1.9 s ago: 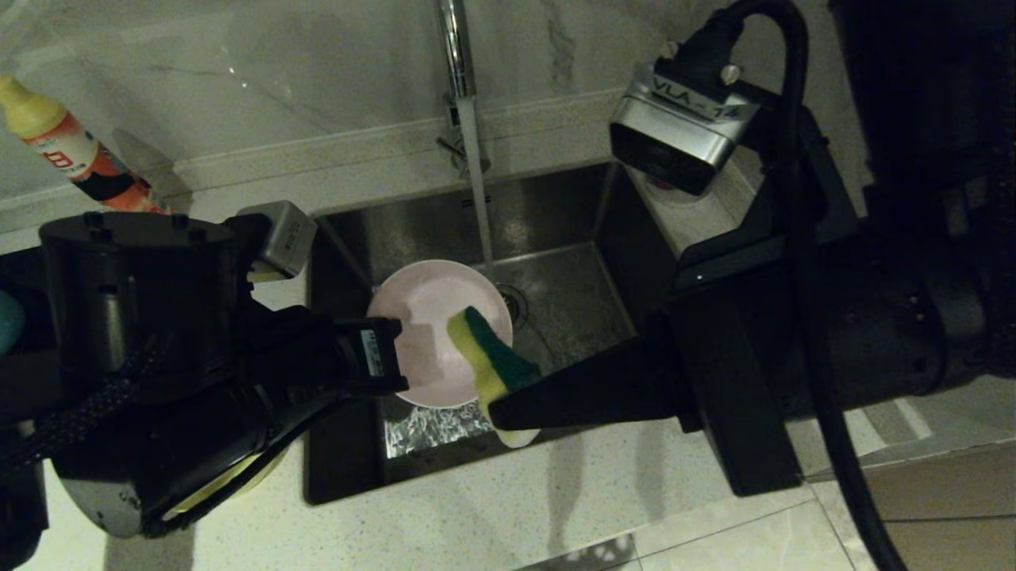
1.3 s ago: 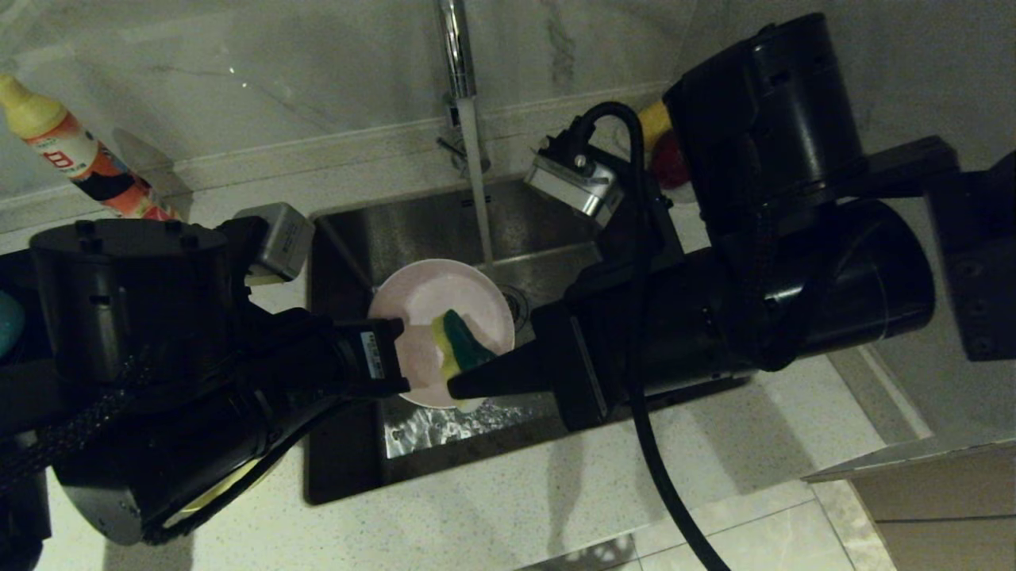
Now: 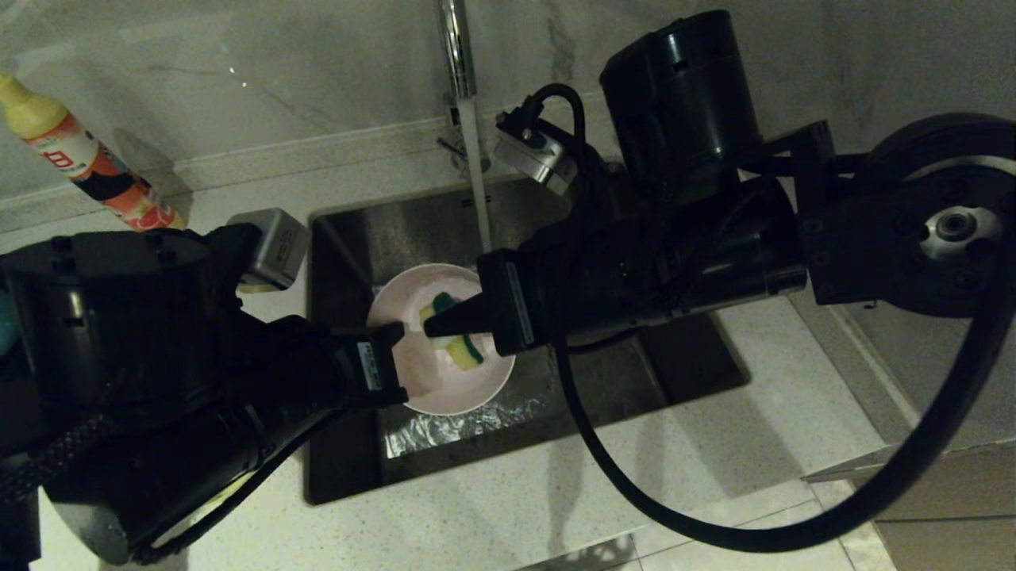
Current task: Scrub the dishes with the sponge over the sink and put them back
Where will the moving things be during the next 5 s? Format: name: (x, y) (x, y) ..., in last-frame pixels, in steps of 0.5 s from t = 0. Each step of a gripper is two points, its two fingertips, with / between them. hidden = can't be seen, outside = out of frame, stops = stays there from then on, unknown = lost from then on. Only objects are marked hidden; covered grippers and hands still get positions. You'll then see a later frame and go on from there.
pink bowl: (441, 339) (436, 343) (433, 332) (429, 323) (429, 321) (425, 320) (421, 331) (421, 346) (430, 342) (449, 313) (464, 289)
yellow and green sponge: (454, 330) (460, 316) (466, 341) (439, 365) (428, 364) (435, 344) (452, 310) (475, 257) (558, 184) (667, 192) (723, 220)
robot's left gripper: (393, 327)/(394, 327) (389, 331)/(390, 331) (385, 322)/(386, 322) (382, 315)/(383, 314) (383, 308)/(384, 308) (380, 315)/(381, 314) (373, 321)/(375, 321) (375, 338)/(376, 338) (384, 342)/(385, 342) (408, 320)/(409, 320) (425, 305)/(426, 305)
robot's right gripper: (430, 332)/(432, 332) (439, 325)/(441, 324) (465, 380)/(467, 380) (425, 406)/(427, 405) (401, 405)/(403, 405) (441, 363)/(443, 362) (473, 305)/(475, 305) (476, 261)/(477, 261) (532, 190)/(534, 191) (682, 193)/(682, 194) (746, 245)/(746, 246)

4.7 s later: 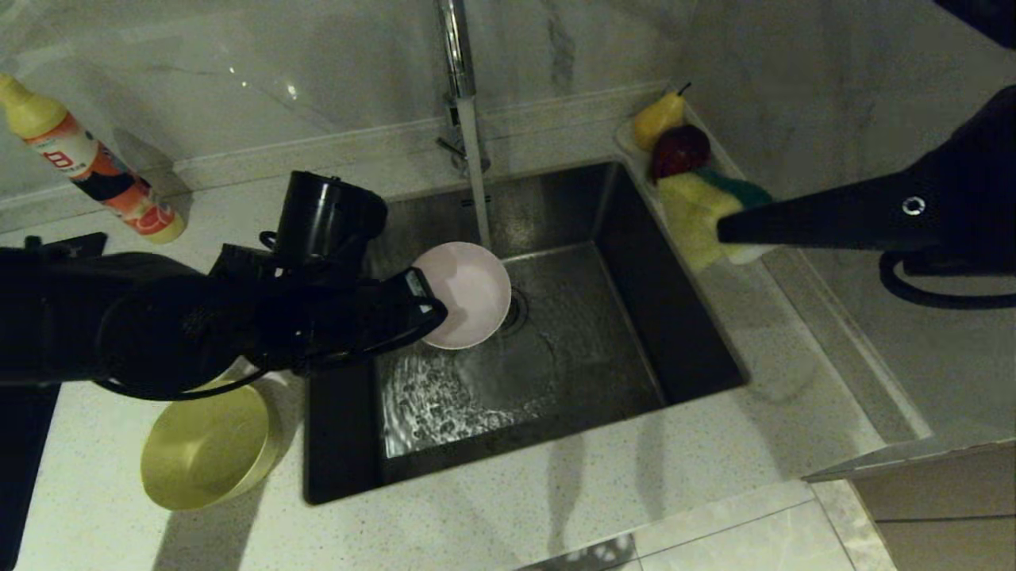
pink bowl: (459, 295) (469, 283) (475, 275) (475, 283) (460, 277) (435, 244) (397, 178) (341, 92) (300, 54) (298, 67) (311, 133)
yellow and green sponge: (714, 219) (730, 222) (740, 228) (736, 241) (734, 248) (736, 255) (743, 262) (755, 272) (770, 286) (781, 289) (800, 292)
robot's left gripper: (417, 315)/(418, 315) (431, 298)/(432, 298) (435, 295)/(436, 294) (435, 311)/(436, 311) (431, 311)/(432, 311) (392, 269)/(393, 268) (352, 196)/(353, 196) (294, 110)/(295, 109) (265, 55)/(266, 54) (244, 47)/(245, 47) (286, 159)/(288, 159)
robot's right gripper: (725, 234)/(725, 234) (748, 241)/(748, 242) (750, 248)/(750, 249) (742, 270)/(742, 270) (735, 277)/(735, 277) (745, 283)/(745, 283) (751, 290)/(751, 290) (763, 299)/(763, 299) (784, 317)/(784, 317) (793, 317)/(793, 317) (815, 321)/(814, 321)

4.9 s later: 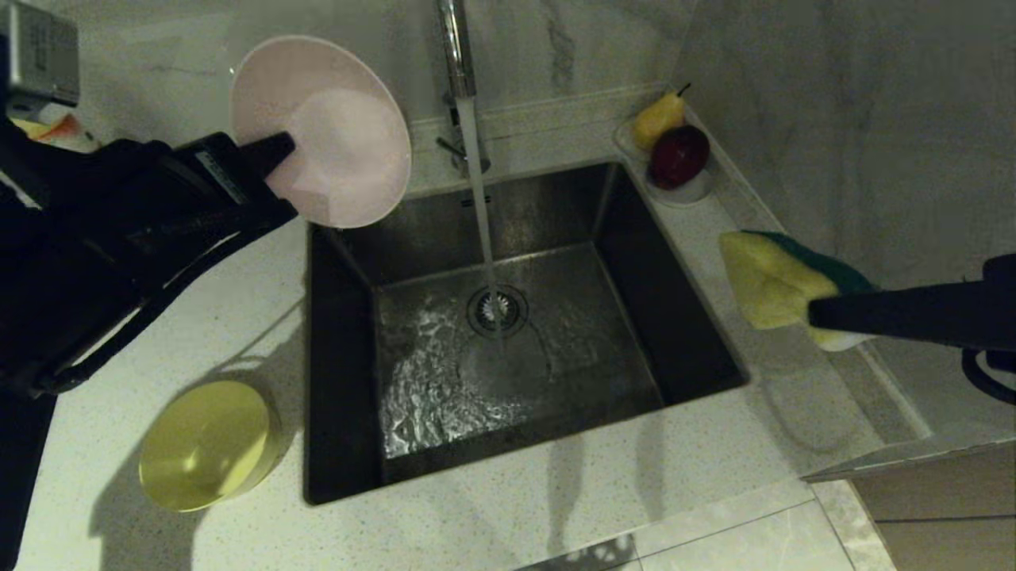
pink bowl: (321, 132) (246, 147) (124, 191) (112, 244) (119, 279) (126, 285) stops
yellow and green sponge: (798, 289) (806, 310) (802, 319) (775, 327) (753, 333) (748, 338) (749, 345) (750, 353) (754, 358) (755, 360) (749, 364)
robot's left gripper: (283, 142)/(284, 142) (201, 184)/(202, 184) (70, 242)/(71, 241) (57, 286)/(58, 285) (81, 322)/(82, 321) (99, 328)/(100, 327) (65, 338)/(98, 299) (5, 302)/(43, 257) (48, 352)/(49, 351) (52, 447)/(102, 418) (31, 504)/(128, 456)
robot's right gripper: (811, 318)/(811, 318) (820, 343)/(819, 343) (815, 351)/(814, 351) (792, 353)/(792, 353) (752, 359)/(752, 359) (755, 367)/(755, 367) (756, 384)/(757, 384) (758, 383)/(758, 383) (763, 389)/(763, 389) (761, 387)/(761, 387) (758, 400)/(758, 400)

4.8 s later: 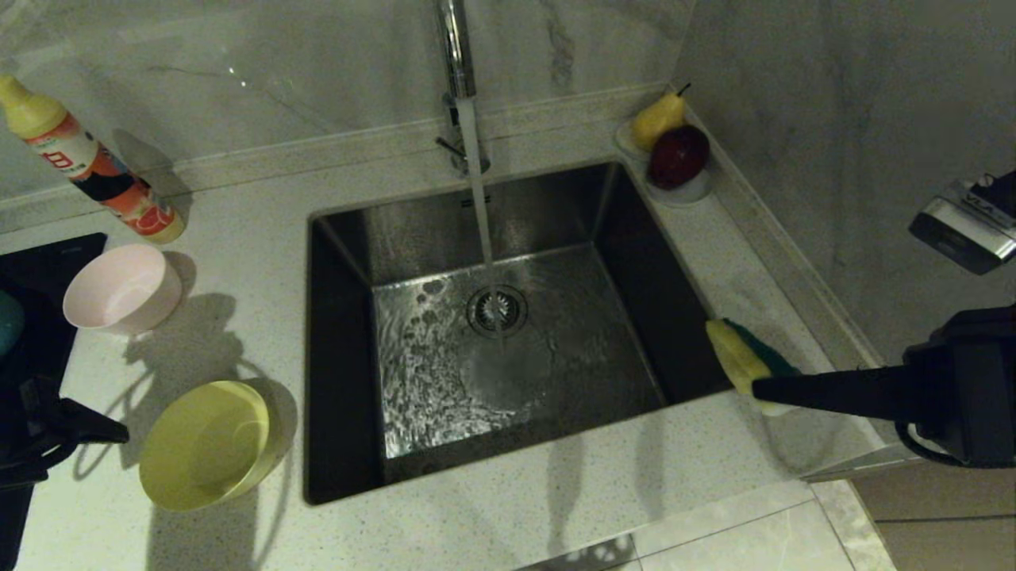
yellow bowl: (209, 446) (209, 446) (209, 446) (209, 446) (193, 460) (172, 439) (205, 362) (296, 280) (412, 272) (455, 271) (474, 270)
yellow and green sponge: (752, 365) (743, 363) (736, 360) (734, 357) (739, 356) (745, 361) (751, 383) (753, 411) (755, 410) (759, 399) (759, 394)
robot's left gripper: (38, 477)/(120, 434) (35, 503)/(141, 455) (60, 518)/(169, 468) (78, 531)/(187, 479) (111, 524)/(164, 498) (126, 496)/(128, 495) (125, 382)/(126, 381) (267, 315)/(268, 314) (382, 305)/(382, 304) (420, 293)/(421, 293) (441, 295)/(442, 294)
robot's right gripper: (760, 393)/(760, 393) (750, 393)/(750, 393) (733, 380)/(733, 380) (738, 383)/(739, 383) (745, 382)/(746, 382) (747, 384)/(747, 384) (761, 410)/(761, 410) (763, 448)/(763, 448) (763, 451)/(763, 450) (768, 434)/(769, 434) (768, 427)/(768, 426)

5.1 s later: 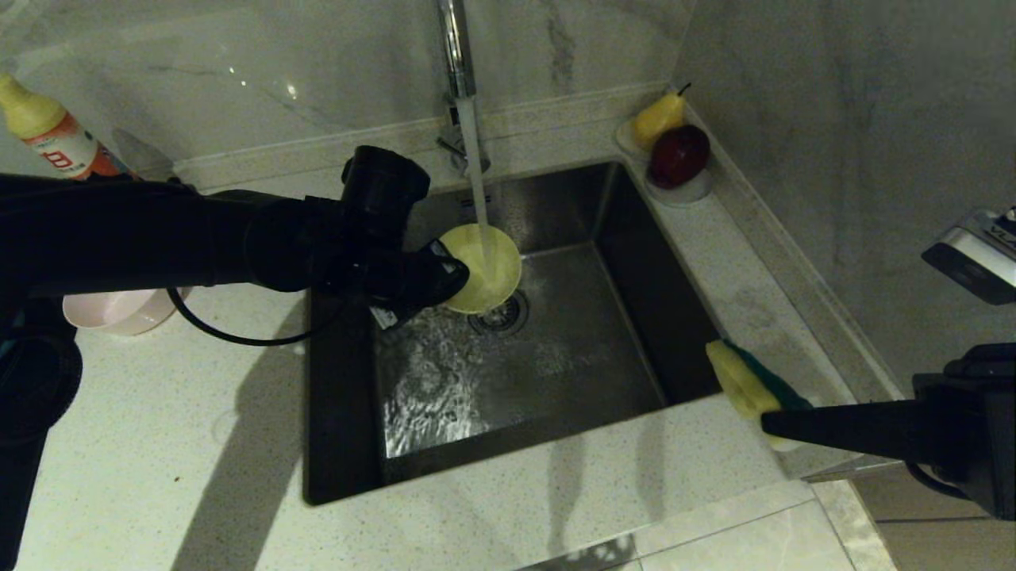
yellow bowl: (476, 270) (452, 248) (427, 227) (402, 198) (375, 145) (348, 131) (359, 182) (391, 256) (430, 266) (460, 287) (472, 306)
yellow and green sponge: (759, 393) (758, 392) (756, 390) (748, 385) (730, 378) (723, 369) (674, 355) (602, 341) (519, 356) (487, 352) (476, 334)
robot's left gripper: (442, 296)/(442, 296) (431, 326)/(433, 326) (404, 306)/(405, 306) (358, 222)/(359, 221) (333, 154)/(334, 154) (297, 126)/(298, 126) (319, 220)/(320, 219) (348, 289)/(349, 289) (384, 277)/(386, 277) (417, 295)/(418, 295) (424, 313)/(425, 313)
robot's right gripper: (767, 426)/(768, 426) (762, 426)/(762, 426) (766, 424)/(766, 423) (757, 419)/(757, 418) (738, 411)/(738, 411) (728, 409)/(729, 409) (726, 388)/(726, 388) (629, 380)/(629, 380) (510, 392)/(511, 392) (472, 382)/(474, 382) (468, 357)/(470, 357)

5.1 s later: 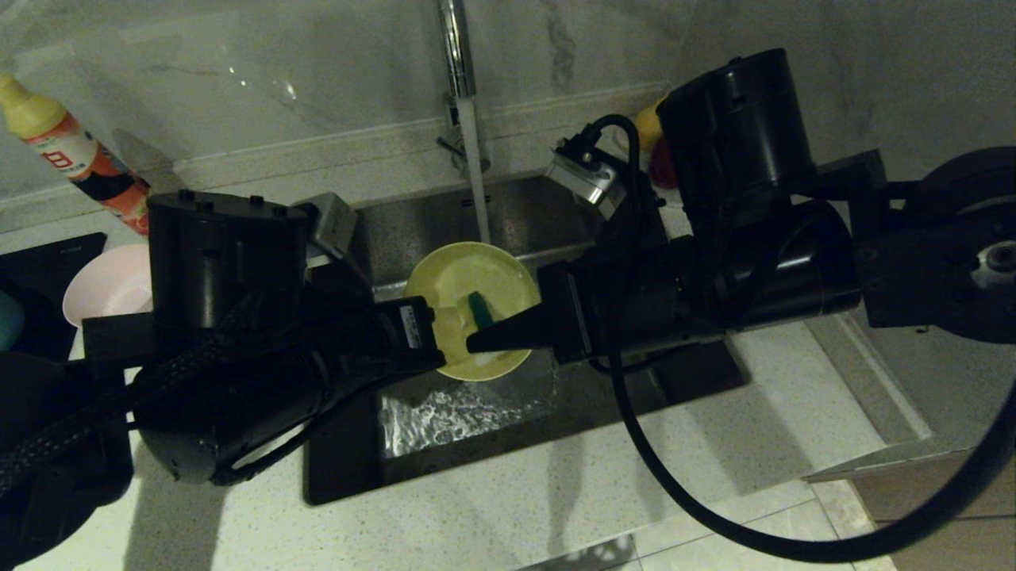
yellow bowl: (473, 311) (472, 312) (472, 326) (464, 324) (456, 319) (448, 312) (440, 295) (434, 296) (431, 308) (429, 320) (430, 342)
yellow and green sponge: (475, 328) (473, 318) (473, 320) (474, 323) (474, 327) (468, 333) (437, 349) (434, 346) (452, 326) (468, 305) (473, 311)
robot's left gripper: (425, 315)/(426, 315) (425, 317)/(426, 317) (425, 327)/(426, 327) (420, 338)/(421, 338) (409, 332)/(410, 332) (401, 319)/(402, 319) (396, 304)/(397, 304) (391, 309)/(392, 309) (385, 315)/(386, 315) (387, 328)/(388, 327) (387, 352)/(389, 352)
robot's right gripper: (472, 349)/(473, 349) (470, 335)/(472, 335) (458, 332)/(459, 332) (461, 309)/(463, 309) (491, 328)/(493, 329) (457, 363)/(459, 363) (424, 391)/(426, 390) (421, 387)/(423, 386) (464, 336)/(465, 336) (478, 309)/(479, 309) (461, 309)/(463, 309)

